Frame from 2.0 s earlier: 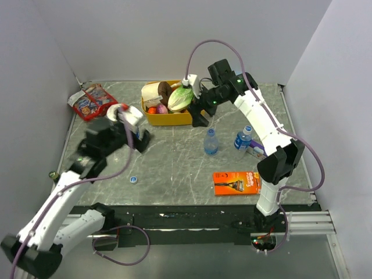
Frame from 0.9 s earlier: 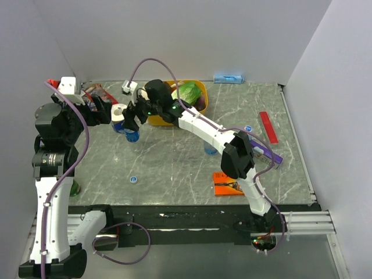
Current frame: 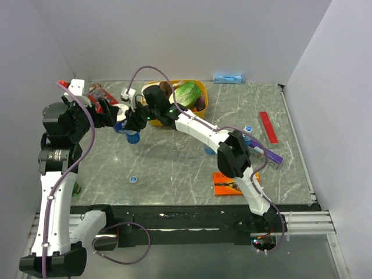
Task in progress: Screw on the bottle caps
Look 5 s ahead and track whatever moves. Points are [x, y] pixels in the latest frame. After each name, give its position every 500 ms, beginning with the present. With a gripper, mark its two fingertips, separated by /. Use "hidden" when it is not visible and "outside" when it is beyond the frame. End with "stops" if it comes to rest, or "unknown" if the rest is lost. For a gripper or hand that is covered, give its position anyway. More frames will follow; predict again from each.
clear bottle with blue label: [133, 137] [170, 121] [175, 121] [171, 125] [169, 123] [151, 114] [116, 98] [110, 107] [114, 109] stops
robot's left gripper: [96, 105]/[118, 107] [137, 113]/[149, 126] [166, 126]/[174, 142] [174, 129]/[180, 145] [176, 134]/[179, 144] [152, 121]/[160, 129] [119, 106]/[132, 111] [117, 114]/[129, 119] [122, 118]/[134, 124] stops
robot's right gripper: [125, 128]/[127, 123] [169, 105]/[172, 99] [170, 111]/[171, 105] [167, 109]/[167, 104] [166, 109]/[167, 103] [186, 102]/[189, 91] [149, 151]/[151, 140] [135, 178]/[133, 167] [131, 182]/[128, 173] [135, 185]/[131, 176] [134, 184]/[131, 178]

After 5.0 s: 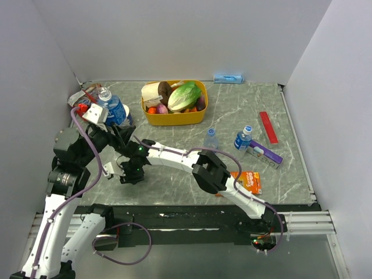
clear bottle with blue label: [115, 112] [117, 109] [120, 91] [136, 91] [162, 141] [173, 161] [173, 162] [173, 162] [172, 160] [171, 157] [171, 153]
robot's left gripper: [124, 120]/[135, 125] [125, 118]/[136, 124] [127, 107]/[138, 113] [143, 103]/[152, 110] [170, 157]/[173, 169] [176, 162]/[177, 175] [176, 161]/[178, 174] [176, 160]/[178, 173] [176, 160]/[178, 172] [170, 156]/[175, 167] [170, 156]/[176, 167]
robot's right gripper: [134, 184]/[131, 178] [134, 183]/[132, 178] [151, 187]/[149, 182] [188, 153]/[187, 146] [199, 151]/[197, 143] [188, 157]/[185, 149] [187, 161]/[184, 153] [183, 161]/[178, 154] [183, 160]/[179, 153] [177, 150]/[176, 142] [174, 145]/[174, 137]

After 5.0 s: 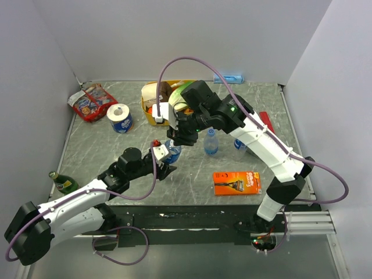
clear bottle with blue label: [171, 153] [169, 152] [168, 152] [170, 153] [172, 161] [173, 164] [172, 163] [171, 162] [171, 157] [170, 152] [166, 148]
blue and white bottle cap: hidden hidden hidden [176, 143] hidden [183, 160] hidden hidden hidden [174, 140] [172, 137]
robot's left gripper: [170, 156]/[176, 167] [170, 153]/[176, 163] [170, 151]/[176, 161] [171, 151]/[177, 162] [173, 162]/[176, 174] [173, 162]/[176, 174] [173, 159]/[176, 171] [172, 158]/[175, 170] [170, 158]/[174, 169] [165, 155]/[171, 164] [156, 153]/[165, 161]
robot's right gripper: [174, 145]/[174, 137] [171, 147]/[171, 138] [172, 153]/[171, 135] [192, 147]/[193, 125] [192, 149]/[181, 131] [193, 162]/[180, 151] [189, 163]/[179, 155] [186, 161]/[180, 156] [184, 151]/[180, 146] [177, 144]/[175, 138] [172, 137]/[172, 133]

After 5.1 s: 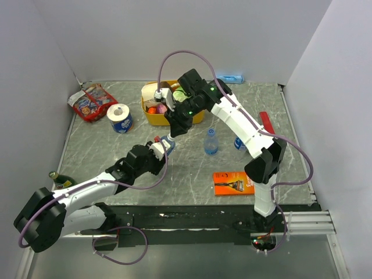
clear bottle with blue label: [165, 147] [166, 142] [173, 151] [174, 155] [174, 153] [173, 147] [173, 143] [175, 144] [176, 160] [176, 157] [175, 153]
blue and white bottle cap: [171, 136] [170, 129] [181, 142] hidden hidden hidden hidden [182, 133] [186, 155] hidden hidden
robot's left gripper: [156, 153]/[165, 161] [160, 146]/[169, 154] [168, 153]/[173, 163] [173, 156]/[175, 168] [173, 156]/[176, 168] [170, 151]/[175, 162] [164, 147]/[171, 155] [168, 151]/[174, 161] [171, 162]/[173, 174] [174, 159]/[175, 171] [173, 158]/[175, 170]
robot's right gripper: [171, 137]/[172, 132] [170, 134]/[173, 123] [193, 146]/[190, 128] [193, 160]/[182, 145] [189, 159]/[181, 148] [182, 147]/[180, 140] [176, 134]/[179, 127] [182, 120]/[186, 111] [199, 159]/[190, 141] [194, 162]/[184, 148] [187, 157]/[182, 151]

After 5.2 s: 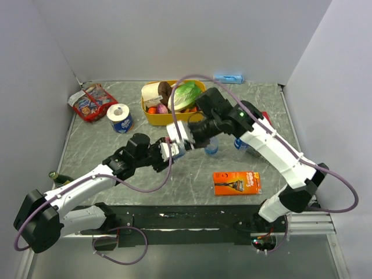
clear bottle with blue label: [175, 152] [172, 141] [174, 147] [177, 157] [176, 150] [175, 143] [176, 142] [177, 158] [177, 160] [176, 151] [174, 142]
blue and white bottle cap: hidden hidden hidden [186, 152] [185, 143] [184, 134] [186, 132] [187, 154] hidden hidden [184, 133]
robot's left gripper: [170, 150]/[174, 162] [160, 142]/[168, 150] [166, 149]/[172, 160] [172, 159]/[174, 171] [173, 158]/[174, 171] [164, 141]/[171, 151] [164, 144]/[171, 154] [172, 159]/[174, 171] [173, 159]/[174, 172] [172, 157]/[174, 170] [158, 142]/[165, 151]
robot's right gripper: [185, 149]/[182, 142] [179, 132]/[183, 129] [192, 136]/[192, 122] [192, 161]/[184, 145] [187, 157]/[184, 150] [179, 132]/[181, 127] [184, 110]/[187, 101] [198, 164]/[189, 149] [195, 163]/[186, 151] [190, 158]/[186, 151] [182, 133]/[185, 131]

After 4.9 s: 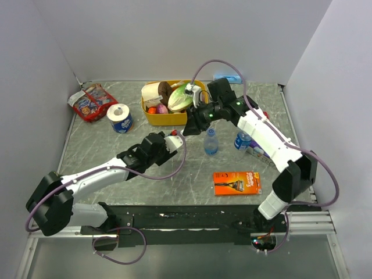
clear bottle with blue label: [174, 142] [178, 142] [180, 152] [180, 152] [179, 143] [179, 141] [181, 160] [180, 157] [179, 152] [178, 147] [177, 144]
blue and white bottle cap: [183, 133] [188, 134] [190, 148] [190, 149] [191, 137] [193, 137] [194, 159] [191, 155] [190, 149] [189, 145] hidden
robot's left gripper: [159, 143]/[166, 152] [165, 144]/[171, 155] [173, 153]/[175, 165] [174, 155]/[175, 167] [166, 136]/[173, 146] [165, 140]/[170, 150] [172, 157]/[174, 169] [173, 157]/[174, 169] [173, 157]/[174, 170] [166, 142]/[172, 153] [166, 143]/[173, 153]
robot's right gripper: [183, 134]/[186, 131] [190, 129]/[190, 116] [197, 160]/[191, 145] [193, 154]/[190, 148] [186, 134]/[188, 129] [189, 114]/[192, 102] [201, 167]/[193, 152] [197, 166]/[191, 155] [192, 163]/[190, 158] [181, 137]/[182, 132] [175, 133]/[178, 126]

